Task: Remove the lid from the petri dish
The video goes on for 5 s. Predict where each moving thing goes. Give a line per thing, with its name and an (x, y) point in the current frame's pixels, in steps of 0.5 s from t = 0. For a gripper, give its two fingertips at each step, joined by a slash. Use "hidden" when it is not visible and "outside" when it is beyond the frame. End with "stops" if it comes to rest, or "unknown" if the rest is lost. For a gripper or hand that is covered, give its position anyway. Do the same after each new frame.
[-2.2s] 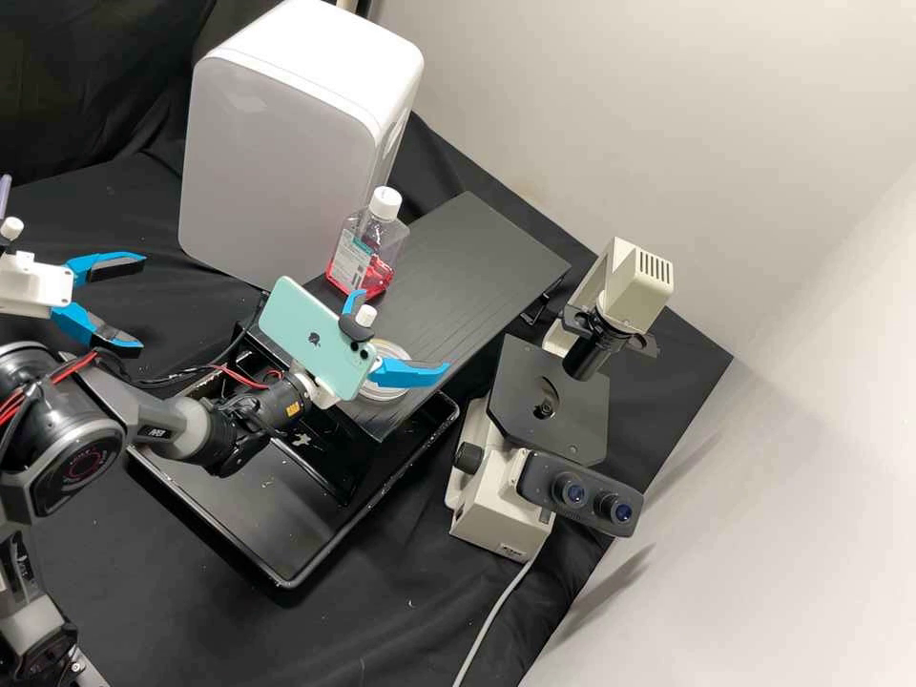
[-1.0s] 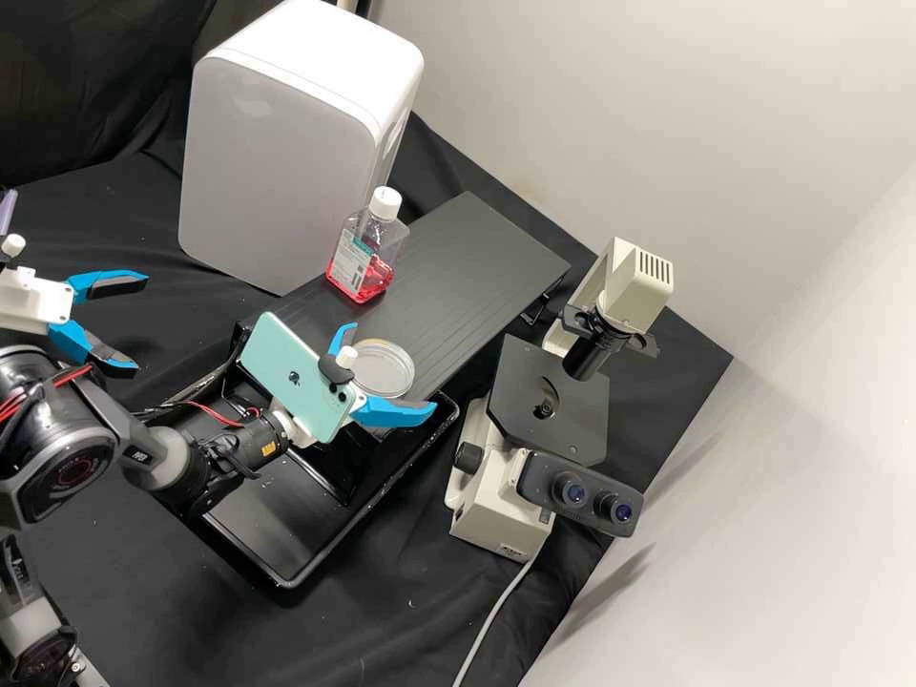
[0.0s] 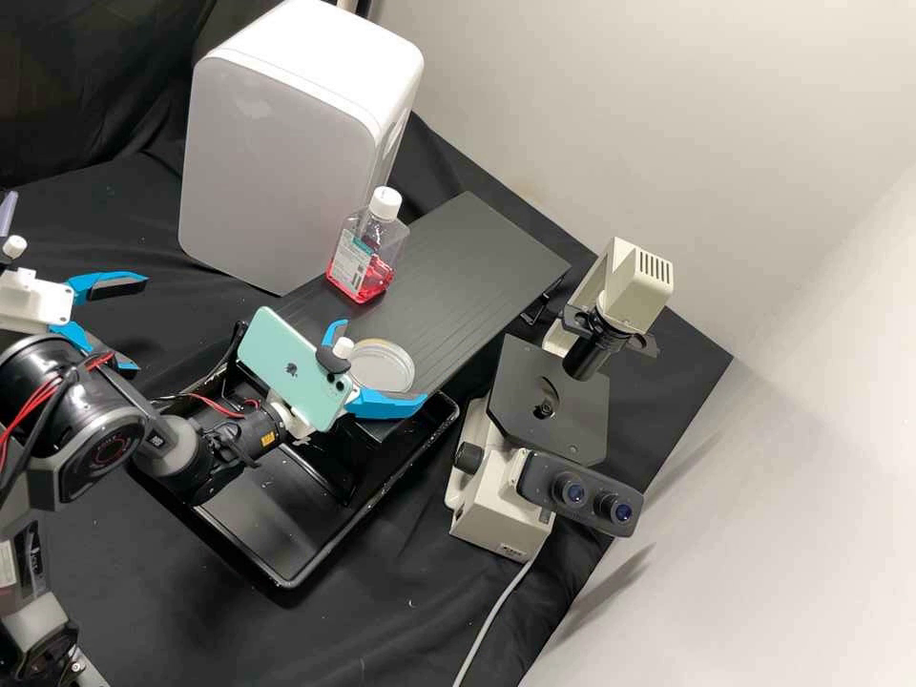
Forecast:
clear petri dish lid: (381, 366) (381, 366) (381, 366) (381, 363) (383, 348) (384, 342) (375, 355) stops
clear petri dish base: (379, 371) (379, 371) (379, 371) (380, 367) (381, 352) (382, 346) (374, 360) stops
robot's left gripper: (122, 367)/(136, 282) (122, 369)/(135, 284) (122, 369)/(135, 284) (122, 369)/(135, 285) (123, 369)/(135, 285) (129, 360)/(135, 277) (133, 331)/(133, 250) (131, 340)/(135, 258) (130, 344)/(136, 261) stops
robot's right gripper: (420, 402)/(336, 323) (414, 390)/(351, 330) (416, 392)/(353, 331) (421, 370)/(354, 308) (412, 376)/(346, 316) (410, 384)/(345, 325) (416, 396)/(331, 319) (423, 395)/(338, 316) (418, 379)/(353, 319) stops

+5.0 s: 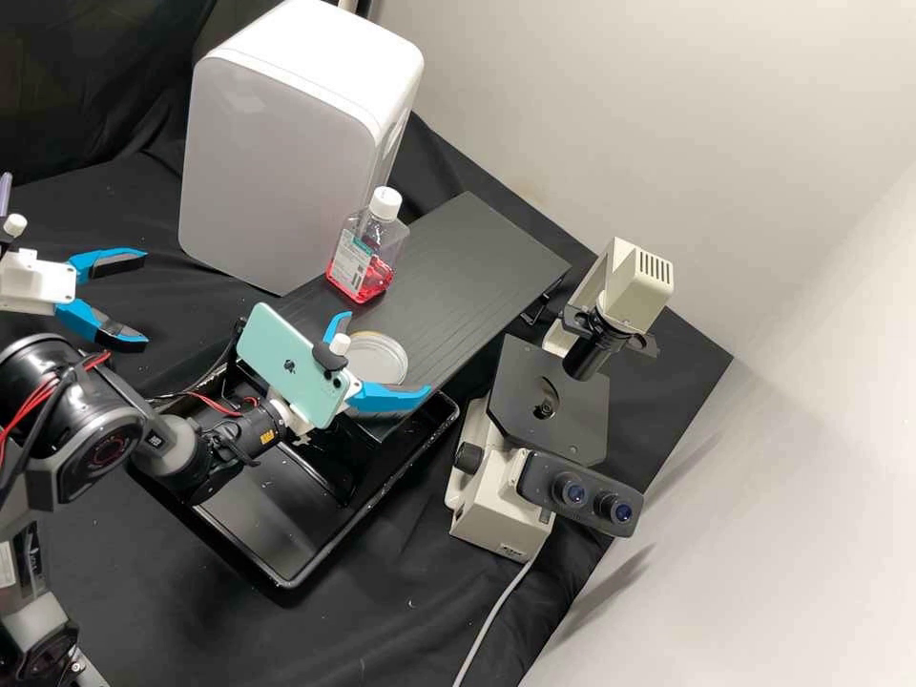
robot's left gripper: (131, 340)/(135, 258) (130, 344)/(136, 261) (129, 347)/(136, 263) (129, 347)/(136, 264) (128, 352)/(136, 268) (128, 354)/(136, 268) (128, 355)/(136, 270) stops
robot's right gripper: (423, 395)/(338, 316) (418, 379)/(353, 319) (418, 380)/(353, 320) (418, 380)/(353, 319) (424, 393)/(338, 313) (424, 393)/(338, 313) (419, 395)/(334, 316) (413, 382)/(348, 323) (413, 382)/(348, 323) (413, 382)/(348, 323) (416, 374)/(351, 313)

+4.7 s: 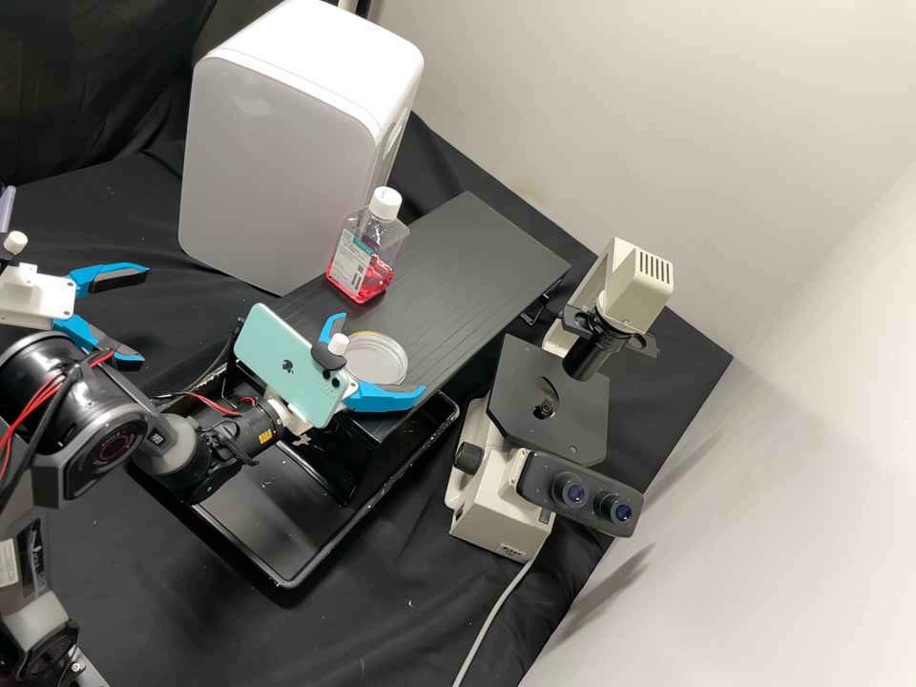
clear petri dish lid: (375, 359) (375, 359) (375, 359) (377, 356) (378, 352) (377, 347) (360, 332) (343, 319) (336, 319) stops
robot's right gripper: (419, 395)/(334, 317) (413, 382)/(348, 323) (413, 382)/(348, 323) (413, 382)/(349, 322) (416, 368)/(350, 307) (379, 330)/(304, 280) (376, 337)/(302, 287) (371, 336)/(297, 287) (378, 343)/(280, 280) (380, 348)/(283, 284) (387, 355)/(294, 286)

